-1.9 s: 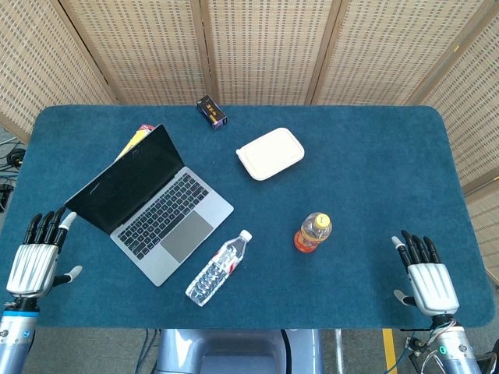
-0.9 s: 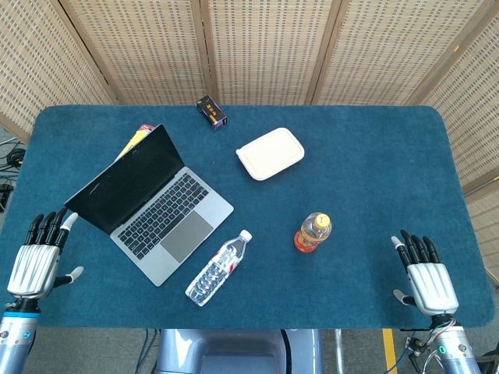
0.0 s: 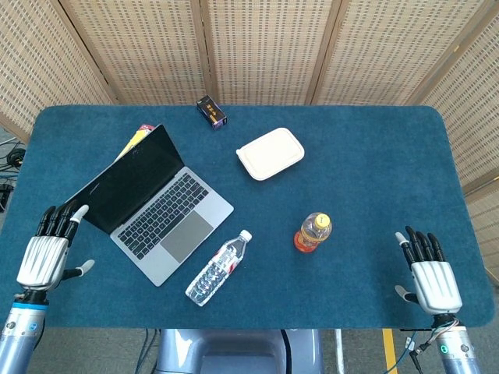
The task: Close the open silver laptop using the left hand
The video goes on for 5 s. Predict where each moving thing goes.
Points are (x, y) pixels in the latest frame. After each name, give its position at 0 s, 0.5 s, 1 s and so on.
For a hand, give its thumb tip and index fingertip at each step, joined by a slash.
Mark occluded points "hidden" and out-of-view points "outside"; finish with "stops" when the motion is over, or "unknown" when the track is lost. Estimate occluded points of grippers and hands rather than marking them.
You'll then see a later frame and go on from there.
silver laptop: (152, 204) (152, 204) (152, 204) (152, 204) (152, 204) (152, 204) (152, 204) (152, 204) (154, 206) (159, 208) (166, 212)
left robot hand: (93, 262)/(87, 206) (120, 245)/(117, 182) (129, 210)/(119, 151) (108, 194)/(96, 148) (111, 192)/(107, 156) (111, 195)/(110, 160) (111, 196)/(111, 162) (111, 195)/(114, 166) (113, 195)/(121, 172) (118, 197)/(128, 173) (129, 203)/(141, 180)
right robot hand: (396, 287)/(397, 234) (398, 284)/(399, 231) (398, 282)/(402, 229) (398, 282)/(401, 229) (398, 281)/(401, 228) (398, 281)/(401, 228) (397, 282)/(400, 229) (397, 282)/(400, 229) (398, 281)/(401, 228) stops

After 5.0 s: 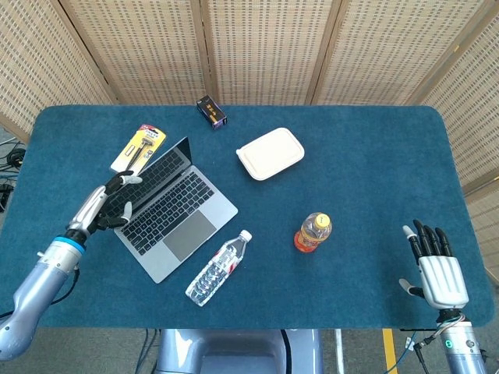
silver laptop: (166, 212) (170, 216) (175, 221) stops
left robot hand: (129, 203)/(141, 180) (139, 211)/(151, 188) (147, 219)/(161, 196) (154, 225)/(169, 204) (160, 230)/(174, 209) (165, 237)/(180, 216) (172, 245)/(187, 226) (175, 250)/(190, 232) (178, 254)/(192, 237) (179, 257)/(194, 241) (176, 252)/(189, 231)
right robot hand: (401, 280)/(405, 227) (402, 279)/(406, 226) (403, 278)/(409, 225) (404, 278)/(411, 225) stops

